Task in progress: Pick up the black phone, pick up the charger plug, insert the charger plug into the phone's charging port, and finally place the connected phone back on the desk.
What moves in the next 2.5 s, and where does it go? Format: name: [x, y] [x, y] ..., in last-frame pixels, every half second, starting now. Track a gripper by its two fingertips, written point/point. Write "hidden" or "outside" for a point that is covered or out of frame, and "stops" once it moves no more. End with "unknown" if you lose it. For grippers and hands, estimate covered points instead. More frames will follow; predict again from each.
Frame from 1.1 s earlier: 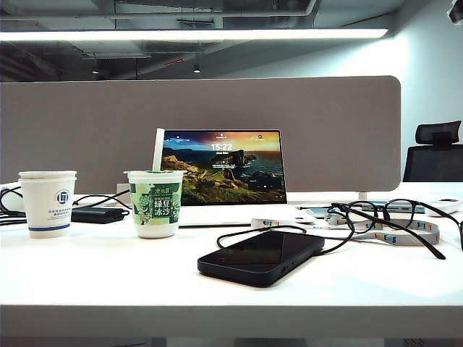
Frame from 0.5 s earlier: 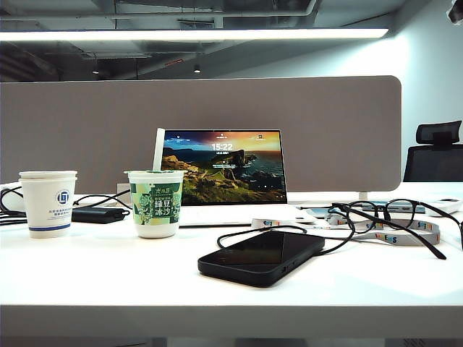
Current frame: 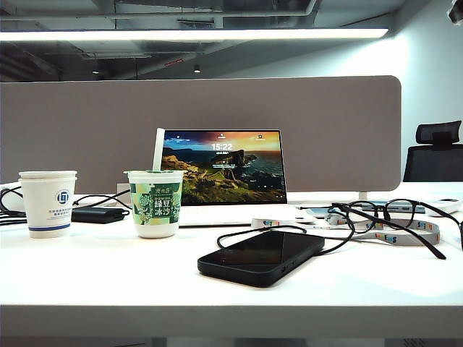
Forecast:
robot's right gripper: [456, 15]/[459, 15] outside outside outside outside outside

